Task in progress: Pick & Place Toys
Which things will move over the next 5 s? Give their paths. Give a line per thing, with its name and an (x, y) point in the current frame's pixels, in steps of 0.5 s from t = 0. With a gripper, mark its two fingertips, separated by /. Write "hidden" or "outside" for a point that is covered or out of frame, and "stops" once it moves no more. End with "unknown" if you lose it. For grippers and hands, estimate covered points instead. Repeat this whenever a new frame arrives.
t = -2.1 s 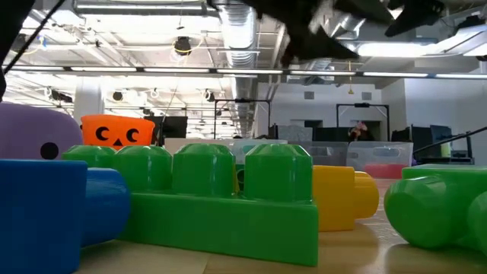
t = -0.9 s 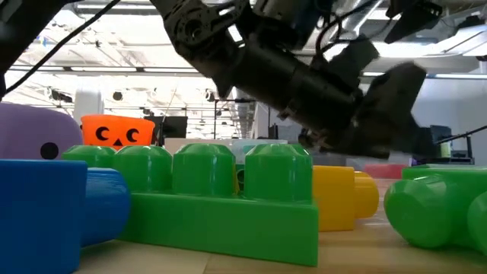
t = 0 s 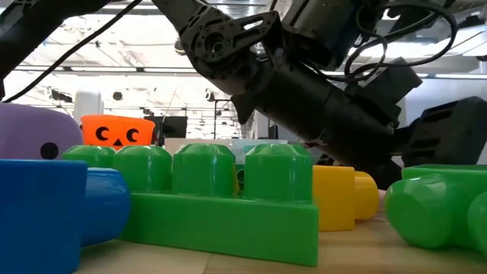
small blue brick: hidden (409, 75) hidden hidden hidden hidden hidden hidden (335, 38) (324, 79) hidden
robot's left gripper: (418, 197)/(467, 203) (417, 114)/(440, 102) outside outside outside outside outside outside outside outside outside
robot's right gripper: (387, 18)/(385, 42) (380, 6)/(376, 33) outside outside outside outside outside outside (334, 17)/(337, 19) (324, 83)/(328, 84) (315, 117)/(327, 118)

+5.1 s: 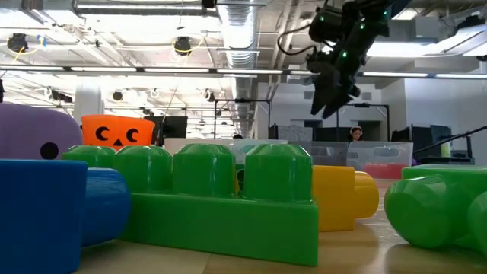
large blue block: (57, 215) (57, 215) (57, 215) (57, 215) (57, 215) (51, 216) (46, 217) hidden hidden hidden hidden
long green four-stud block: (199, 204) (199, 204) (199, 204) (199, 204) (199, 204) (196, 206) (189, 207) (124, 202) (59, 197) (11, 194) (11, 194)
large yellow block: (335, 198) (335, 198) (335, 198) (335, 198) (335, 198) (337, 192) (333, 188) (245, 199) (157, 209) (93, 217) (93, 217)
robot's left gripper: outside outside (228, 31)/outside (261, 119)/(278, 82) (253, 175)/(264, 163) (243, 191)/(245, 192) (256, 187)/(263, 181) (298, 70)/(298, 69) outside outside outside
robot's right gripper: (311, 113)/(321, 118) (305, 33)/(301, 52) (312, 26)/(311, 49) (321, 30)/(323, 55) (343, 29)/(338, 55) stops

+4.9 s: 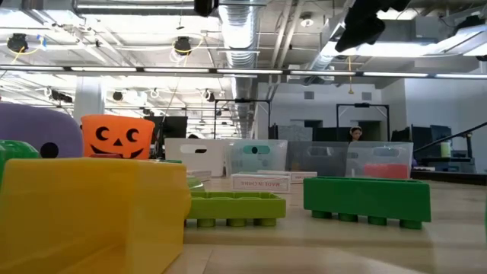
dark green brick: (367, 201) (367, 201) (367, 201) (367, 201) (367, 201) (367, 201) (367, 201) (367, 201) (367, 201) (403, 116) (393, 68)
robot's right gripper: (344, 26)/(336, 52) (342, 23)/(340, 52) outside/(355, 10) outside/(367, 22) outside/(372, 57) (455, 108)/(441, 146) (417, 144)/(410, 158) (365, 173)/(370, 176) (339, 214)/(350, 212) (397, 166)/(389, 171) (357, 37)/(365, 48)

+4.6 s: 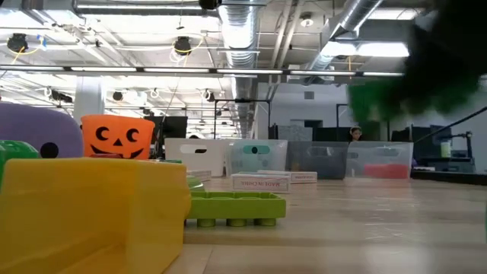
dark green brick: (412, 95) (388, 61) (354, 63) (321, 98) hidden hidden hidden hidden hidden hidden hidden
robot's right gripper: (382, 102)/(377, 115) (359, 41)/(367, 50) (343, 72)/(352, 71) (302, 103)/(310, 103) (304, 149)/(316, 148) (284, 104)/(293, 106) (261, 96)/(278, 104) (264, 113)/(287, 121) (281, 149)/(306, 153) (311, 181)/(334, 181) (317, 175)/(334, 186)

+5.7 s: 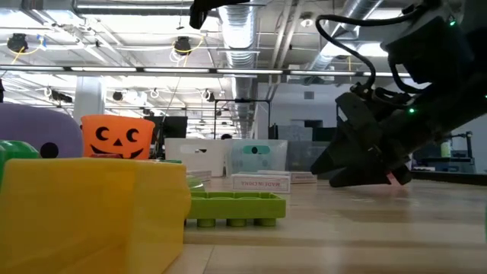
white card box: (288, 177) (288, 177) (288, 177) (288, 177) (286, 177) (282, 177) (277, 177) (271, 177) (280, 162) (297, 137) (314, 113)
white card box: (260, 183) (260, 183) (260, 183) (260, 183) (260, 183) (258, 183) (254, 183) stops
robot's left gripper: outside outside outside (250, 0)/outside (250, 0)/outside (250, 0)/outside (250, 1)/outside (247, 8)/outside (247, 8)/outside (246, 10)/outside (246, 17)/outside
robot's right gripper: (311, 175)/(329, 188) (308, 177)/(329, 185) (298, 173)/(324, 180) (295, 171)/(322, 179) (280, 163)/(305, 169) (268, 164)/(294, 169) (261, 187)/(290, 182) (249, 169)/(283, 166) (256, 180)/(294, 184) (268, 171)/(299, 178) (317, 106)/(340, 114)

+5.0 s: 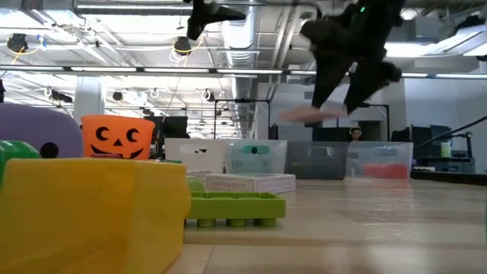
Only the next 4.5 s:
white card box: (314, 113) (306, 58) (298, 6) (299, 6) (295, 5) (288, 3) (287, 4) (266, 26) (230, 62) (200, 86)
robot's left gripper: (246, 17)/outside (246, 19)/outside (250, 19)/outside (260, 11)/outside outside (263, 1)/outside outside outside (242, 43)/(246, 36) (191, 74)/(195, 72)
robot's right gripper: (317, 106)/(340, 114) (330, 64)/(333, 70) (315, 9)/(314, 22) (303, 9)/(304, 26) (301, 6)/(303, 25) outside/(298, 18) outside/(299, 18) outside/(298, 20) outside/(304, 10) outside/(303, 15)

